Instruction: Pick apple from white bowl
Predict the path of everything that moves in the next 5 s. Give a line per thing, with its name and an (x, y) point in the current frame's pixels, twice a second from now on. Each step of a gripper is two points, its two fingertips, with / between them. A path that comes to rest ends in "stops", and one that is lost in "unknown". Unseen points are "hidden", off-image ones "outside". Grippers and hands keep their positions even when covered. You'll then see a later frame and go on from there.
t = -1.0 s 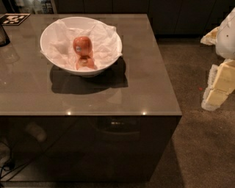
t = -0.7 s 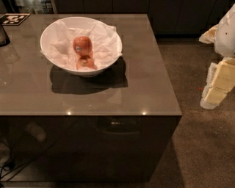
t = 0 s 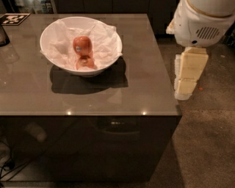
robot gripper: (181, 97)/(168, 31) (174, 93)/(162, 27) (159, 74)/(150, 14) (145, 57)/(139, 2) (139, 51)/(134, 1) (129, 47)/(125, 0) (119, 47)/(115, 1) (111, 47)/(107, 5) (100, 50)/(97, 12) (97, 51)/(95, 14) (93, 55)/(93, 20)

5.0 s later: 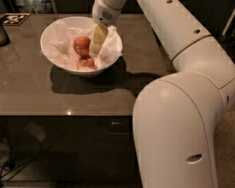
red apple with sticker: (83, 46) (83, 46) (83, 46) (83, 46) (83, 46) (83, 46) (83, 46) (82, 45) (81, 43) (80, 39) (78, 30)
robot gripper: (93, 55)/(93, 20) (92, 56)/(93, 21) (89, 57)/(90, 23) (85, 58)/(88, 24) (83, 59)/(85, 26) (81, 58)/(84, 29) (81, 56)/(83, 35) (80, 54)/(82, 39) (79, 51)/(81, 36) (77, 48)/(80, 33) (76, 40)/(79, 24)

